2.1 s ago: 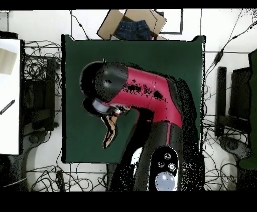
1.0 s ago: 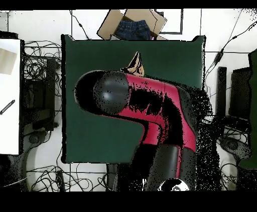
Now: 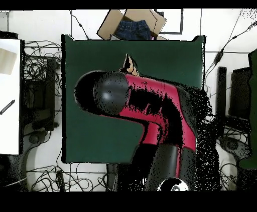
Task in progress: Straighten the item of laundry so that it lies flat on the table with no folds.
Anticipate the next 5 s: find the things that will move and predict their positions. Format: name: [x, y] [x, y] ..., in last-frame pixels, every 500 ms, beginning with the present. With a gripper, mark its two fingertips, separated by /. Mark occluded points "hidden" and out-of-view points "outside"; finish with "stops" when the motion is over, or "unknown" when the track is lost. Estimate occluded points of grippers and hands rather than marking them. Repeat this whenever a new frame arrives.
gripper: [124, 88]/[124, 88] [125, 88]/[125, 88] [125, 88]/[125, 88] [124, 88]/[127, 89] [120, 85]/[131, 91] [120, 85]/[131, 91] [120, 85]/[131, 91] [120, 85]/[130, 90] [120, 86]/[130, 91] [122, 86]/[131, 91] [123, 82]/[132, 86]

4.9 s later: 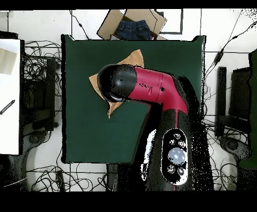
gripper: [123, 82]/[132, 87] [123, 81]/[131, 86] [115, 84]/[123, 88] [112, 84]/[121, 87] [120, 83]/[128, 86] [120, 82]/[128, 85] [115, 81]/[123, 84] [116, 80]/[124, 82] [113, 76]/[121, 79] [107, 75]/[115, 79] [104, 75]/[112, 78]

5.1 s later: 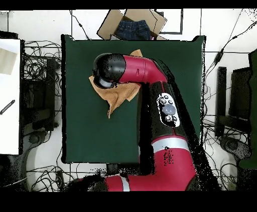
gripper: [104, 75]/[112, 78] [106, 70]/[114, 73] [100, 70]/[108, 72] [105, 68]/[113, 70] [119, 75]/[127, 77] [119, 82]/[127, 85] [114, 83]/[122, 85] [111, 83]/[119, 85] [110, 83]/[118, 85] [109, 85]/[117, 87] [109, 89]/[116, 90]

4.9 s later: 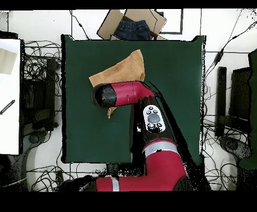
gripper: [109, 89]/[115, 90] [111, 90]/[111, 90] [111, 90]/[111, 90] [113, 90]/[113, 90] [119, 90]/[119, 90] [120, 91]/[120, 91] [121, 93]/[121, 93] [121, 95]/[121, 95] [120, 103]/[120, 103] [119, 110]/[119, 110] [112, 109]/[121, 110]

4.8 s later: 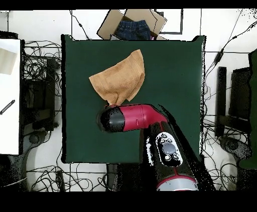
gripper: [117, 110]/[120, 110] [112, 109]/[120, 110] [111, 108]/[119, 109] [105, 109]/[113, 110] [99, 112]/[107, 112] [100, 114]/[108, 115] [105, 113]/[112, 114] [105, 113]/[112, 114] [104, 113]/[112, 113] [105, 110]/[112, 111] [107, 110]/[112, 111]

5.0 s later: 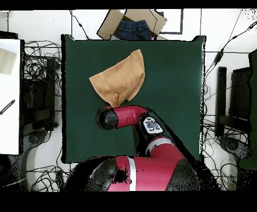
tan towel: [119, 81] [119, 81] [119, 80] [120, 79] [122, 82] [124, 84] [121, 88] [120, 89] [133, 93] [151, 97] [173, 100]
gripper: [106, 110]/[112, 111] [111, 111]/[111, 111] [111, 111]/[111, 111] [112, 110]/[112, 110] [120, 109]/[120, 109] [121, 107]/[121, 107] [121, 103]/[121, 103] [120, 102]/[120, 102] [124, 104]/[124, 104] [163, 110]/[164, 110] [191, 113]/[191, 113]

